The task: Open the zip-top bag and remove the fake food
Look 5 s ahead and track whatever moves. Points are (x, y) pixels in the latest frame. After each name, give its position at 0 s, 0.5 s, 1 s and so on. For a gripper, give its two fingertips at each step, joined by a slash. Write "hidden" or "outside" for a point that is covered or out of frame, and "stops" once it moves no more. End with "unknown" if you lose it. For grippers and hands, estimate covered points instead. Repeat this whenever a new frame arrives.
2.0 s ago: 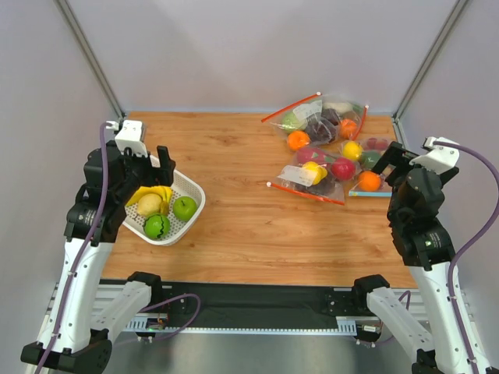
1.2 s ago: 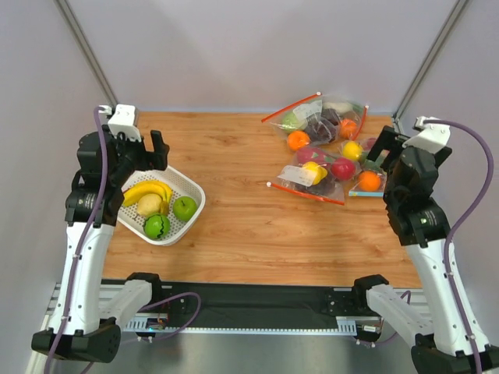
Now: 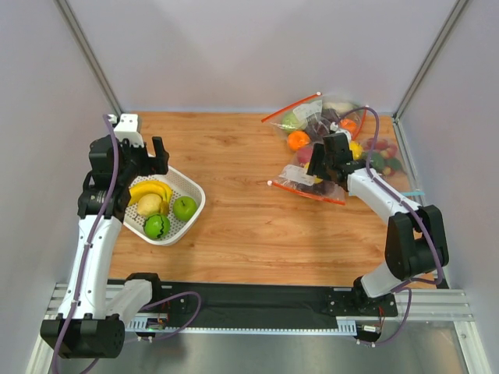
clear zip-top bag with orange zipper: (314, 175) (311, 167) (297, 170) (293, 175) (290, 180) (289, 182) (289, 182) (289, 182) (286, 181) (268, 187) (258, 191)
bunch of dark purple grapes: (318, 185) (310, 179) (290, 181) (285, 186) (280, 192) (279, 193) (279, 193) (279, 193) (278, 189) (263, 200) (251, 203)
yellow fake lemon: (314, 172) (310, 164) (291, 166) (285, 170) (280, 176) (279, 177) (280, 177) (281, 176) (289, 175) (273, 188) hidden
red fake apple: hidden hidden (318, 179) (313, 185) (310, 189) (309, 190) (309, 190) (309, 191) (306, 196) (284, 208) (268, 215)
robot's left gripper: (138, 153)/(167, 154) (144, 152)/(171, 155) (216, 168)/(235, 174) (240, 170)/(257, 168) (250, 175)/(263, 172) (247, 185)/(262, 182) (254, 188)/(268, 183) (266, 181)/(266, 181) (264, 174)/(264, 174) (255, 174)/(255, 174) (253, 174)/(253, 174)
robot's right gripper: (311, 170)/(326, 173) (314, 163)/(314, 163) (298, 160)/(298, 160) (289, 168)/(289, 168) (285, 163)/(285, 163) (286, 165)/(286, 165) (292, 168)/(292, 168) (295, 170)/(295, 170) (298, 168)/(298, 168) (266, 181)/(283, 174) (244, 195)/(263, 182)

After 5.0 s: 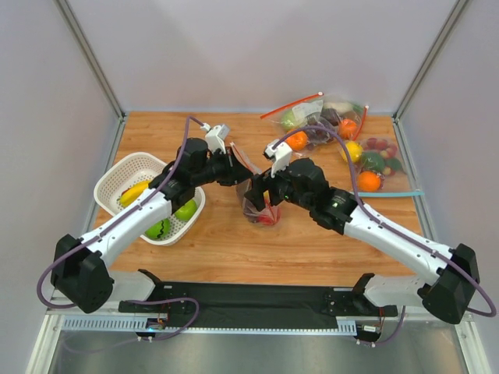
clear zip-top bag with orange zipper: (258, 191) (255, 197) (262, 195) (268, 195) (267, 198) (263, 201) (258, 204) (244, 207) (248, 214) stops
bunch of dark purple grapes: (252, 203) (248, 202) (251, 199) (258, 200) (257, 203) (253, 207) (249, 211) (239, 216) (241, 223) stops
yellow fake lemon: hidden hidden (266, 192) (273, 192) (272, 194) (268, 196) (263, 198) (252, 204) (257, 212) stops
red fake apple: (268, 215) (268, 217) (270, 220) (282, 220) (281, 221) (277, 223) (271, 224) (250, 224) (253, 231) stops
robot's left gripper: (253, 174)/(253, 174) (251, 176)/(251, 176) (231, 164)/(244, 170) (227, 169)/(239, 176) (231, 165)/(242, 174) (232, 168)/(240, 175) (237, 181)/(237, 181) (233, 185)/(233, 185) (239, 194)/(239, 194) stops
robot's right gripper: (246, 193)/(265, 180) (250, 188)/(260, 182) (266, 181)/(266, 181) (270, 183)/(270, 183) (262, 186)/(262, 186) (259, 188)/(259, 188) (260, 189)/(261, 188) (258, 180)/(268, 168) (242, 180)/(247, 174) (238, 177)/(242, 172) (234, 178)/(237, 175)

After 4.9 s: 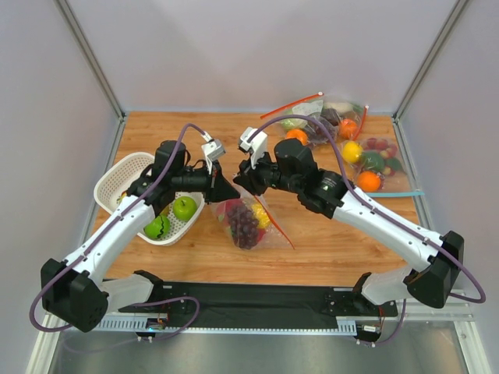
clear zip-top bag with orange zipper: (249, 217) (249, 218) (251, 221) (253, 225) (254, 226) (257, 226) (260, 225) (260, 224) (260, 219) (256, 207) (247, 193)
bunch of dark purple grapes: (242, 225) (243, 226) (242, 227) (241, 228) (243, 229) (246, 229) (250, 229) (250, 229) (251, 228) (248, 218) (238, 205)
yellow fake lemon: (259, 215) (259, 216) (260, 218) (261, 221) (264, 223) (267, 224) (269, 224) (270, 224) (269, 219) (264, 206) (254, 194)
red fake apple: (255, 233) (256, 235) (258, 238) (260, 243) (260, 246) (263, 246) (265, 245) (265, 244) (266, 239) (263, 227) (257, 217)
robot's left gripper: (240, 195)/(240, 195) (240, 197)/(240, 197) (237, 192)/(242, 202) (240, 184)/(245, 197) (245, 181)/(250, 195) (253, 182)/(255, 190) (256, 188)/(256, 188) (257, 188)/(257, 188) (252, 183)/(252, 183) (239, 169)/(239, 169) (222, 158)/(222, 158)
robot's right gripper: (234, 179)/(238, 175) (236, 176)/(237, 175) (240, 176)/(241, 176) (241, 183)/(241, 182) (247, 181)/(247, 180) (250, 179)/(251, 178) (253, 177)/(254, 177) (255, 179)/(256, 178) (256, 182)/(257, 182) (259, 188)/(259, 188) (266, 195)/(267, 195)

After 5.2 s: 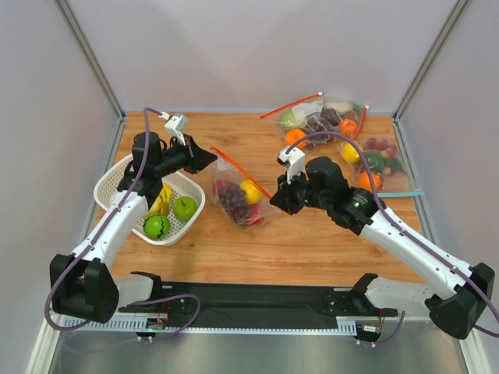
clear zip-top bag with orange zipper: (244, 192) (242, 193) (242, 195) (242, 197) (242, 199) (244, 199) (246, 199) (250, 198) (256, 194) (260, 193) (261, 194)
bunch of dark purple grapes: (233, 202) (234, 203) (233, 205) (234, 206) (235, 207) (236, 208) (237, 207) (237, 209) (244, 206) (249, 207) (248, 207)
yellow fake lemon: (250, 192) (247, 190) (245, 189) (245, 190) (245, 191) (245, 191) (247, 191) (255, 197) (263, 196) (267, 196) (268, 196)
red fake apple: (253, 214) (252, 213) (251, 212) (253, 212) (253, 212) (253, 212) (255, 213) (259, 220) (265, 220) stops
robot's left gripper: (216, 156)/(216, 156) (214, 158)/(214, 158) (223, 166)/(223, 166) (225, 168)/(225, 168) (226, 170)/(226, 170) (227, 170)/(227, 170) (230, 173)/(230, 173) (205, 151)/(218, 157) (229, 174)/(243, 178) (238, 176)/(253, 178) (246, 173)/(260, 174)
robot's right gripper: (272, 200)/(272, 200) (280, 204)/(281, 203) (267, 188)/(281, 177) (252, 185)/(265, 174) (247, 182)/(260, 172) (249, 176)/(260, 167) (250, 180)/(251, 180) (262, 164)/(262, 164) (266, 166)/(266, 166) (266, 171)/(266, 171) (266, 175)/(266, 175)

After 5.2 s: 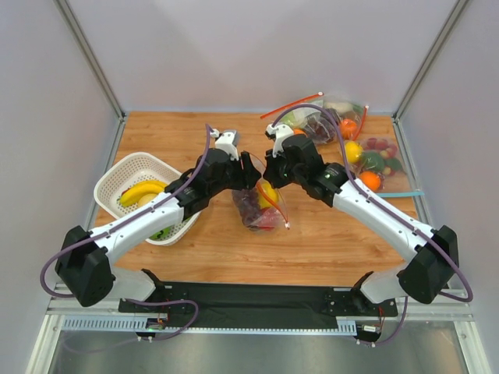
clear zip-top bag with orange zipper: (260, 194) (258, 195) (284, 186) (283, 191) (278, 198) (277, 201) (278, 201) (278, 201) (280, 202) stops
bunch of dark purple grapes: (248, 207) (247, 207) (273, 193) (274, 196) (264, 205) (264, 206) (267, 209) (269, 213) (272, 214) (274, 214) (270, 210)
yellow fake lemon: (267, 196) (266, 198) (293, 191) (296, 192) (285, 196) (284, 197) (283, 198) (280, 200) (282, 200) (285, 200) (288, 200)
red fake apple: (267, 220) (265, 221) (295, 211) (303, 208) (299, 210) (298, 210) (297, 211) (295, 212) (298, 211) (301, 211) (304, 212)
robot's left gripper: (247, 173)/(261, 174) (256, 172)/(256, 172) (266, 166)/(266, 166) (253, 183)/(253, 183) (247, 175)/(258, 181) (254, 194)/(266, 197) (254, 205)/(270, 207) (249, 208)/(267, 209) (251, 211)/(267, 213) (257, 212)/(262, 213) (263, 198)/(266, 198)
robot's right gripper: (265, 176)/(265, 176) (266, 178)/(266, 178) (299, 163)/(299, 163) (293, 173)/(293, 173) (279, 178)/(279, 178) (274, 180)/(274, 180) (273, 181)/(273, 181) (270, 185)/(270, 185) stops

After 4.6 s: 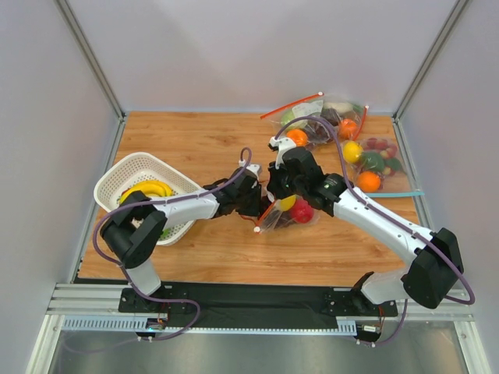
clear zip-top bag with orange zipper: (281, 203) (281, 204) (282, 204) (283, 205) (282, 206) (282, 206) (282, 206) (282, 207) (282, 207) (285, 206) (291, 205)
bunch of dark purple grapes: (274, 214) (268, 209) (264, 204) (253, 197) (200, 172) (156, 165) (140, 162) (138, 175) hidden (131, 178) (131, 178)
yellow fake lemon: (285, 200) (288, 200) (285, 206) stops
robot's left gripper: (258, 211)/(262, 211) (263, 197)/(265, 197) (260, 192)/(261, 192) (247, 183)/(248, 183) (192, 158)/(192, 158) (141, 152)/(141, 152) (129, 149)/(129, 149) (128, 171)/(131, 170) (115, 172)/(138, 163) (210, 166)/(230, 174) (269, 197)/(284, 209)
robot's right gripper: (269, 187)/(269, 187) (272, 187)/(272, 187) (273, 186)/(273, 186) (273, 188)/(273, 188) (274, 189)/(274, 189) (275, 188)/(275, 188) (275, 188)/(275, 188) (275, 192)/(275, 192) (275, 192)/(275, 192) (276, 191)/(276, 191) (283, 188)/(283, 188)

